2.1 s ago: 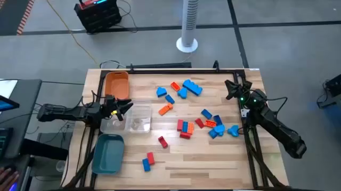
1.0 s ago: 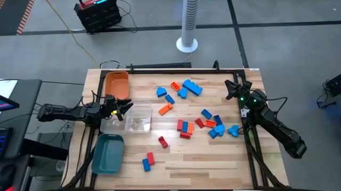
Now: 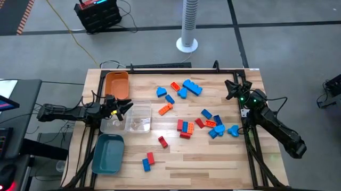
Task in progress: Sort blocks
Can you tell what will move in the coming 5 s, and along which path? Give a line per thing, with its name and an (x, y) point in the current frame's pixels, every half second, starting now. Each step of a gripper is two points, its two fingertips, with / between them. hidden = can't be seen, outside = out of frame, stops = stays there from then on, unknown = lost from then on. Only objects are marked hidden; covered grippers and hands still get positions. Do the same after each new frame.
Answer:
robot's left gripper: (132, 101)/(133, 105) (132, 101)/(134, 105) (132, 101)/(133, 105) (133, 101)/(134, 106) (146, 92)/(149, 97) (157, 88)/(159, 93) (159, 88)/(162, 94) (158, 85)/(161, 93) (160, 88)/(162, 96) (162, 89)/(164, 97) (161, 91)/(163, 99)
robot's right gripper: (225, 82)/(227, 81) (225, 82)/(227, 81) (226, 80)/(227, 80) (223, 85)/(224, 82) (212, 98)/(213, 95) (206, 106)/(207, 103) (196, 113)/(198, 105) (194, 114)/(196, 105) stops

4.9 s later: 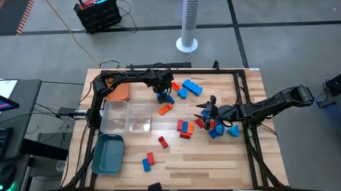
light blue heart-shaped block: (162, 94) (159, 95) (156, 96) (153, 97) (147, 107) (138, 116) stops
robot's left gripper: (161, 90)/(163, 98) (159, 93)/(161, 100) (160, 92)/(161, 96) (156, 94)/(158, 98) (147, 104)/(148, 109) (137, 109)/(138, 113) (144, 105)/(145, 110) (163, 101)/(164, 109) (162, 107)/(165, 115) (162, 109)/(164, 116) (164, 106)/(164, 110)

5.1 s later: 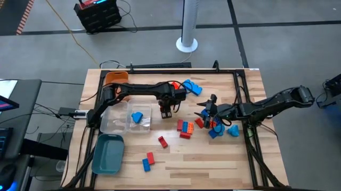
orange rectangular brick: (165, 107) hidden hidden hidden (119, 94) (119, 94) hidden hidden hidden hidden (119, 94)
red rectangular brick: (200, 123) (200, 123) (200, 123) (200, 123) (200, 123) (200, 123) (200, 123) hidden hidden hidden (186, 117)
robot's left gripper: (163, 105)/(163, 109) (144, 80)/(146, 84) (116, 86)/(120, 89) (115, 90)/(120, 94) (131, 83)/(136, 89) (146, 90)/(151, 97) (154, 95)/(157, 102) (155, 100)/(157, 108) (156, 104)/(157, 113) (159, 103)/(160, 112) (173, 110)/(169, 118)
robot's right gripper: (194, 113)/(197, 104) (195, 114)/(198, 106) (194, 115)/(197, 106) (194, 115)/(197, 106) (198, 116)/(201, 107) (212, 125)/(214, 117) (201, 123)/(204, 115) (197, 125)/(199, 117) (196, 122)/(197, 118) (194, 117)/(194, 114) (185, 121)/(184, 118)

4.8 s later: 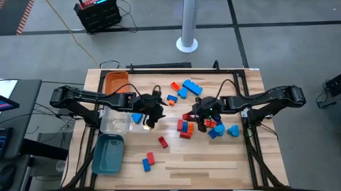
red rectangular brick: (188, 116) (183, 118) (178, 119) (175, 120) (172, 120) (170, 120) hidden hidden hidden hidden hidden
robot's left gripper: (168, 106)/(166, 115) (178, 113)/(174, 120) (181, 115)/(176, 122) (179, 118)/(176, 123) (178, 120)/(176, 122) (167, 113)/(166, 116) (142, 104)/(142, 107) (119, 106)/(120, 109) (115, 108)/(117, 111) (111, 112)/(113, 115) (115, 114)/(118, 116)
robot's right gripper: (187, 120)/(187, 116) (183, 121)/(182, 117) (178, 124)/(177, 120) (177, 124)/(175, 120) (176, 124)/(175, 119) (185, 115)/(185, 108) (190, 117)/(190, 110) (188, 116)/(189, 109) (188, 116)/(189, 109) (190, 120)/(191, 112) (190, 119)/(191, 111)

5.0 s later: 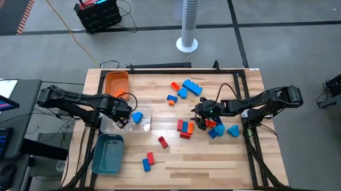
robot's left gripper: (115, 114)/(118, 116) (117, 115)/(119, 117) (114, 117)/(117, 121) (118, 115)/(122, 120) (147, 104)/(149, 109) (165, 102)/(166, 108) (172, 100)/(171, 105) (172, 101)/(172, 106) (170, 104)/(169, 108) (166, 106)/(166, 109) (153, 97)/(154, 100)

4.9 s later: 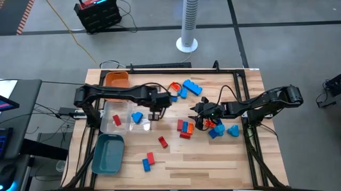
robot's left gripper: (158, 102)/(158, 105) (129, 89)/(131, 91) (117, 89)/(119, 91) (117, 88)/(121, 92) (135, 83)/(138, 87) (161, 90)/(162, 94) (172, 94)/(172, 99) (174, 94)/(174, 101) (171, 96)/(171, 102) (169, 100)/(169, 106) (171, 100)/(171, 106)

